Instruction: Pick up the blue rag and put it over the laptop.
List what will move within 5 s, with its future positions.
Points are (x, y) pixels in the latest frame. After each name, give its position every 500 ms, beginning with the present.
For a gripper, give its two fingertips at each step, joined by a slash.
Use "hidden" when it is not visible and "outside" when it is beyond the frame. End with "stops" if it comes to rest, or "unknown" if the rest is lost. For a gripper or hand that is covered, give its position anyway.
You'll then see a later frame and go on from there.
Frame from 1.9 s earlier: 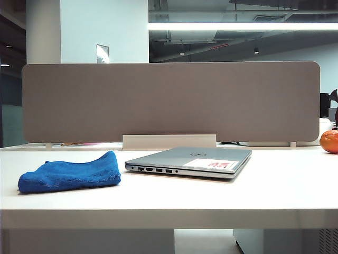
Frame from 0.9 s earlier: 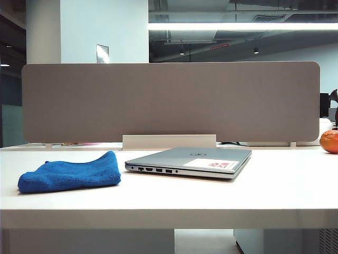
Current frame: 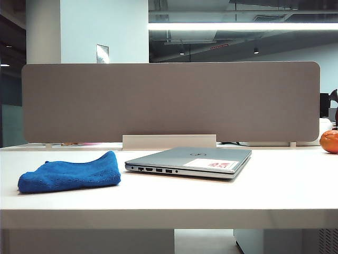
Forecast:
blue rag: (72, 175) (72, 175) (72, 175) (72, 175) (72, 175) (72, 175) (72, 175) (72, 175) (72, 175) (74, 174) (79, 168)
robot's left gripper: outside outside outside outside outside (11, 83)/(12, 82) (17, 131)/(34, 125) (31, 166)/(53, 158) (22, 171)/(45, 164) (25, 178)/(48, 172) (44, 180)/(46, 179)

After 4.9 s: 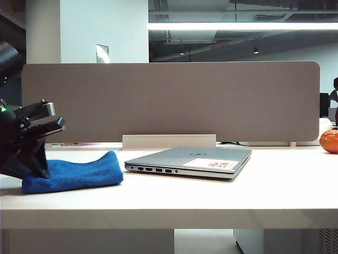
blue rag: (76, 174) (94, 142) (113, 110) (136, 91) (161, 90) (190, 114) (192, 136) (189, 149) stops
robot's left gripper: (39, 181)/(48, 179) (75, 153)/(76, 153) (101, 76)/(101, 75) (130, 57)/(130, 56) (156, 63)/(156, 63) (188, 86)/(189, 85) (183, 133)/(184, 133) (171, 149)/(183, 142) (137, 123)/(159, 114) (124, 106)/(124, 106) (114, 74)/(115, 74)

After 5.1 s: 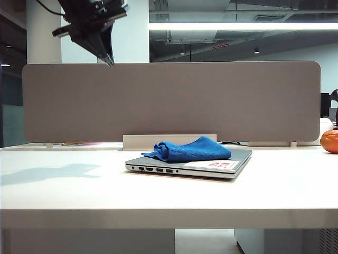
robot's left gripper: (112, 65)/(113, 65) (86, 52)/(87, 52) (28, 56)/(29, 56) outside outside outside outside outside outside outside outside

